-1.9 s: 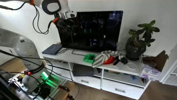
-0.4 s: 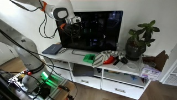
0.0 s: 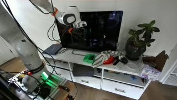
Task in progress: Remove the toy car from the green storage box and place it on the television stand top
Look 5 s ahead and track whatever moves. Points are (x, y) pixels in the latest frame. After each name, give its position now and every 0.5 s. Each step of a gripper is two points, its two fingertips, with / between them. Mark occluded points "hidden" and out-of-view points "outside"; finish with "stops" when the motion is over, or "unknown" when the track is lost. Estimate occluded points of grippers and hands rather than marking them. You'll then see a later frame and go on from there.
gripper: (85, 42)/(80, 40) (90, 47)/(84, 46) (92, 51)/(86, 50) (92, 50)/(86, 49) (92, 52)/(87, 51) (93, 55)/(89, 55) (94, 56)/(90, 55) (94, 57)/(91, 56) stops

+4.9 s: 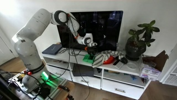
dark toy car: (90, 58) (90, 58) (90, 58) (91, 58) (91, 58) (91, 58) (90, 56) (87, 54) (82, 53) (80, 52) (79, 52)
gripper: (94, 57)/(91, 57) (94, 57)/(92, 57) (94, 57)/(91, 57) (93, 57)/(91, 57) (93, 58)/(91, 57) (93, 58)/(91, 57) (92, 56)/(90, 56) (89, 54)/(87, 54) (84, 52)/(82, 52) (81, 52)/(79, 51) (81, 52)/(79, 52)

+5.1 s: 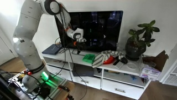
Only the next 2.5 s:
dark toy car: (79, 52) (77, 54) (78, 56) stops
gripper: (80, 52)/(78, 52) (79, 54)/(77, 54) (79, 56)/(78, 55) (81, 55)/(77, 55) (80, 54)/(75, 53) (78, 53)/(73, 53)

